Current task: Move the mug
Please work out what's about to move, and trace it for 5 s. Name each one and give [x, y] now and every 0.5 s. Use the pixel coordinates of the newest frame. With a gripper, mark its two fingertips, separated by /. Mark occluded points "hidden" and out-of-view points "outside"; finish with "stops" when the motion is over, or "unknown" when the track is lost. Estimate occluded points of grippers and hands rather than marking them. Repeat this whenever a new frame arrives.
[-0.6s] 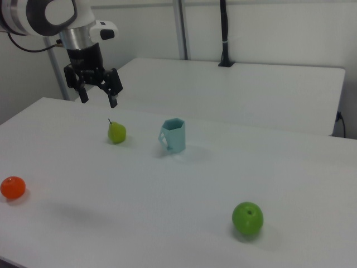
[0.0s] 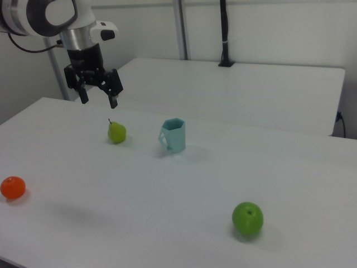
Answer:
light blue hexagonal mug: [173, 136] [173, 136] [173, 136] [173, 136] [173, 136] [173, 136] [173, 136] [173, 135] [174, 135] [175, 134] [176, 125]
gripper: [114, 107]/[87, 103] [113, 106]/[87, 102] [119, 107]/[95, 101] [140, 113]/[119, 106] [155, 126]/[139, 118] [163, 138]/[148, 131] [168, 145]/[154, 140] [169, 147]/[160, 144] [171, 149]/[164, 146] [170, 149]/[166, 148] [175, 145]/[170, 144]

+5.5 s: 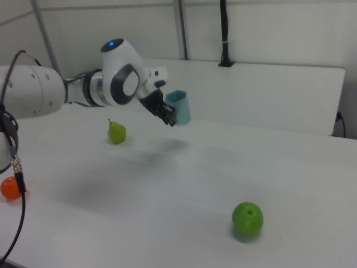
light blue hexagonal mug: [178, 108] [157, 121] [137, 134] [121, 148] [129, 167] [137, 185] [140, 193] stops
gripper: [174, 125]/[169, 123] [155, 106]/[150, 104] [124, 125]/[118, 123] [113, 169]/[107, 167] [122, 193]/[116, 192] [132, 205]/[126, 203] [137, 211]/[130, 209] [139, 214]/[128, 211] [143, 214]/[121, 207] [138, 164]/[112, 157] [112, 104]/[89, 94]

